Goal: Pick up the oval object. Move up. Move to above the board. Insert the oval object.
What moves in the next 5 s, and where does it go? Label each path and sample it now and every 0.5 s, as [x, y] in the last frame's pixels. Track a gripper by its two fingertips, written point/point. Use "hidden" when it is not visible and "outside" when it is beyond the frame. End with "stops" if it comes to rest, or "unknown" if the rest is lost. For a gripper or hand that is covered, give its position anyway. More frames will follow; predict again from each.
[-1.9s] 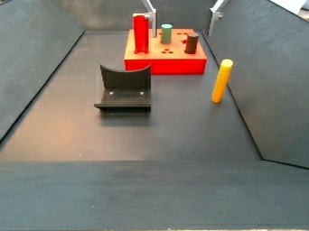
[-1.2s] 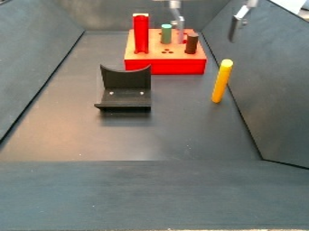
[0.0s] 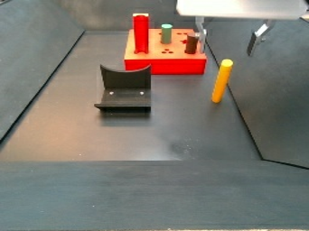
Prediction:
yellow oval peg: [222, 81] [222, 81] [222, 81] [223, 81] [223, 81] [222, 80] [224, 69] [232, 53] [244, 37] [252, 18] [257, 8]
gripper: [204, 52]/[245, 54] [202, 64]/[242, 68] [202, 71]/[239, 76] [204, 72]/[240, 78] [215, 74]/[231, 77] [214, 73]/[230, 76] [214, 65]/[231, 68] [221, 48]/[239, 51] [240, 27]/[259, 29] outside outside

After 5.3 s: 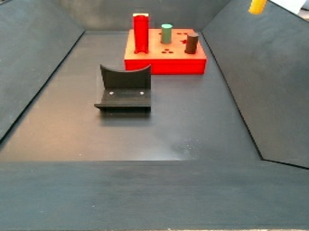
yellow oval peg: [258, 5] [258, 5] [258, 5] [258, 5] [258, 5] [258, 5] [253, 4] [233, 0] hidden hidden hidden

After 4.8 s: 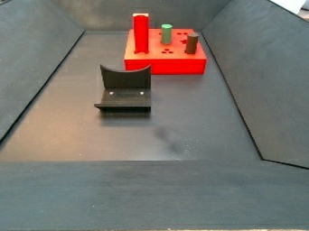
yellow oval peg: hidden hidden hidden hidden [164, 2] [165, 6] [162, 11] [162, 14] [164, 17] [165, 20] [165, 23]
gripper: outside outside outside outside outside outside outside/[166, 2] [162, 5]/[163, 9] [164, 10]/[165, 14] [164, 11]/[166, 15] [164, 17]/[165, 21]

